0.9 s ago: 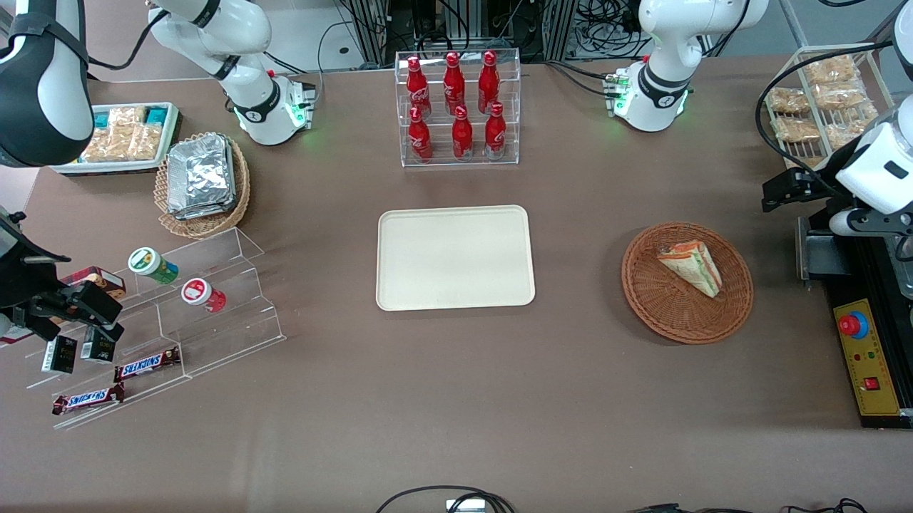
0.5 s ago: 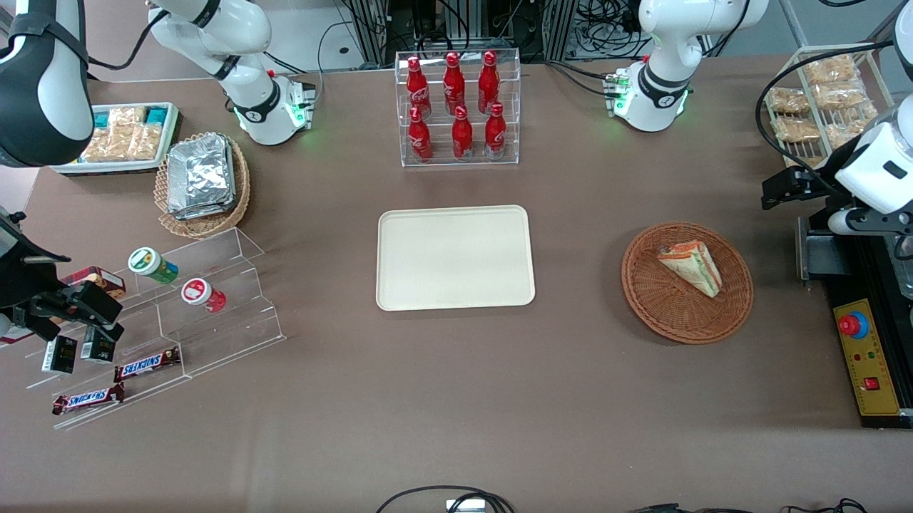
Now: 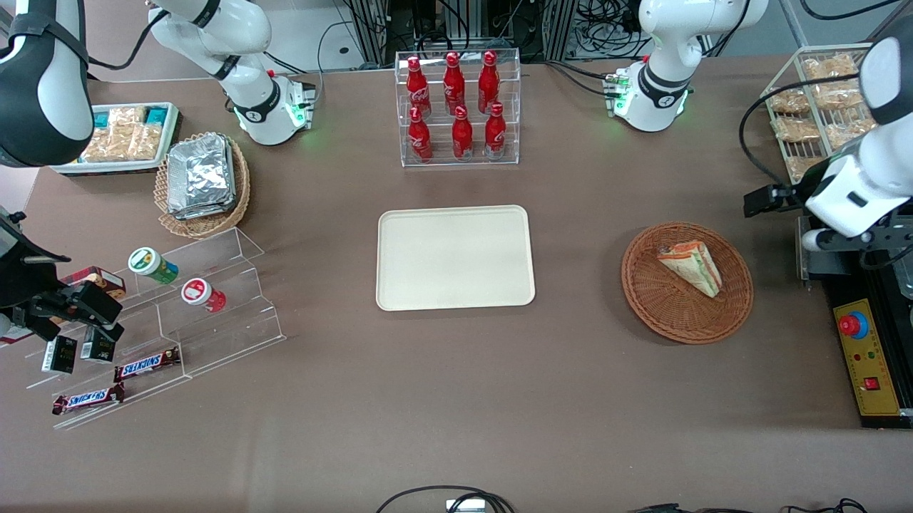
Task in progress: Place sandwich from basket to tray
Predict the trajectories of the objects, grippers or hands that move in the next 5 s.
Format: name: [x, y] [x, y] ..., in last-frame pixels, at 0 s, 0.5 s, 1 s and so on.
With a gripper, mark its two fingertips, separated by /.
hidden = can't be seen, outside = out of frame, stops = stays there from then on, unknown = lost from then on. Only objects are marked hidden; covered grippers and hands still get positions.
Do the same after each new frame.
wrapped triangular sandwich: [692, 266] [692, 266] [692, 266] [692, 266] [692, 266] [694, 266] [703, 266] [708, 264] [663, 268] [588, 265] [522, 252]
gripper: [748, 212]/[802, 209] [717, 233]/[762, 223] [701, 245]/[739, 229] [693, 258]/[725, 240] [688, 266]/[716, 246] [687, 266]/[706, 250] [698, 264]/[707, 257] [711, 255]/[719, 251] [662, 258]/[671, 255] [576, 248]/[585, 249] [517, 240]/[525, 241]

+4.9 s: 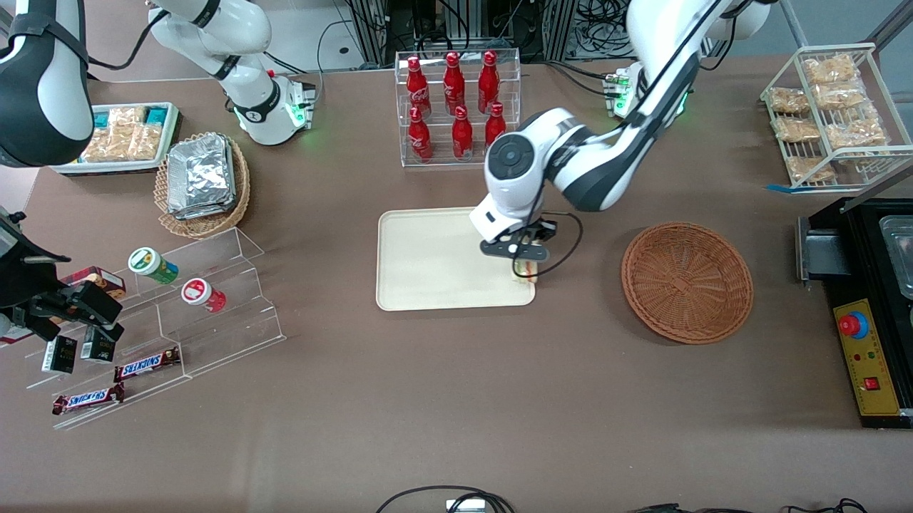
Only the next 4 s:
wrapped triangular sandwich: [525, 252] [502, 248] [498, 247] stops
gripper: [523, 240]/[531, 241] [500, 241]/[508, 242] [497, 240]/[503, 241] [483, 238]/[510, 242] [493, 264]/[532, 263] [563, 294]/[607, 282] [654, 286]/[703, 272] [730, 234]/[788, 227] [780, 201]/[842, 199]

